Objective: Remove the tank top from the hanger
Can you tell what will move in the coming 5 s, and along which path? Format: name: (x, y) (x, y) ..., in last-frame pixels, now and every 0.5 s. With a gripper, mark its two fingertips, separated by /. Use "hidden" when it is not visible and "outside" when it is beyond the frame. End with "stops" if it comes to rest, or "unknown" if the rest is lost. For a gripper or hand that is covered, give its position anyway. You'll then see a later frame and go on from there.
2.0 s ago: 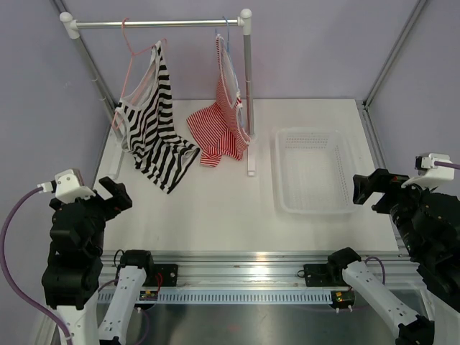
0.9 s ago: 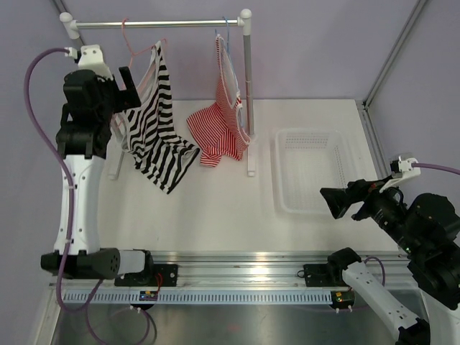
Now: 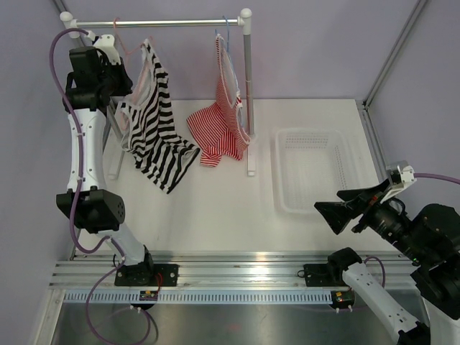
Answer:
black-and-white striped tank top: (153, 127) (151, 122) (150, 135) (169, 191) (179, 205) (186, 206) (191, 205) (211, 199) (213, 197) (221, 202) (225, 207)
pink hanger: (132, 72) (126, 65) (125, 88) (150, 167) (176, 193) (183, 192) (186, 190) (193, 182) (199, 159) (172, 112) (141, 88)
robot's left gripper: (130, 83)/(130, 83) (124, 75)/(124, 75) (125, 98)/(125, 98) (146, 174)/(146, 174) (172, 201)/(172, 201) (180, 199)/(181, 199) (183, 197)/(183, 198) (184, 195)/(184, 195) (186, 178)/(186, 178) (209, 126)/(209, 127) (132, 141)/(133, 141)
robot's right gripper: (317, 202)/(338, 191) (315, 200)/(335, 190) (314, 199)/(334, 188) (273, 166)/(284, 162) (225, 168)/(236, 163) (222, 164)/(234, 159) (234, 159)/(234, 159) (258, 138)/(258, 138) (260, 142)/(260, 142) (252, 158)/(252, 158) (233, 201)/(251, 191)

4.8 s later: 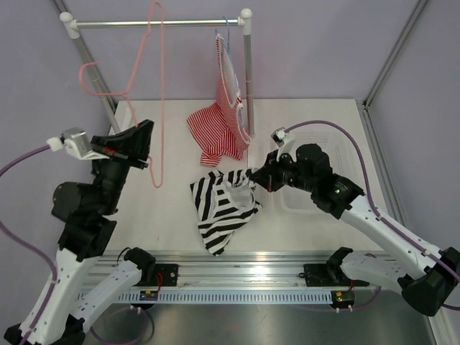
black-and-white striped tank top: (224, 206) (225, 207) (226, 208) (226, 208) (226, 208) (226, 208) (228, 206) (230, 202) (249, 175) (289, 166) (311, 175)
pink hanger: (138, 93) (146, 81) (154, 69) (160, 61) (168, 68) stops
robot's left gripper: (151, 120)/(151, 120) (154, 153)/(154, 153) (161, 98)/(161, 98) (165, 65)/(165, 65) (165, 81)/(169, 80) (129, 94)/(157, 86) (97, 149)/(129, 140) (100, 175)/(130, 165) stops
robot's right gripper: (251, 177)/(251, 177) (244, 186)/(266, 177) (263, 187)/(286, 178) (262, 192)/(284, 181) (255, 194)/(277, 182) (231, 203)/(253, 192) (226, 215)/(246, 203) (231, 210)/(231, 210) (252, 163)/(252, 163) (326, 146)/(326, 146) (305, 155)/(315, 155)

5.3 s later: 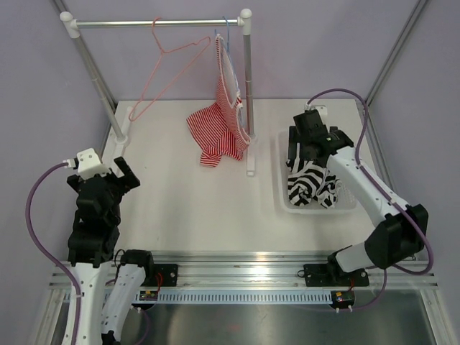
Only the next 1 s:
robot's left gripper: (98, 178)/(127, 166) (103, 177)/(133, 167) (100, 185)/(133, 179)
robot's right gripper: (298, 154)/(325, 154) (338, 148)/(372, 151) (355, 184)/(390, 187)

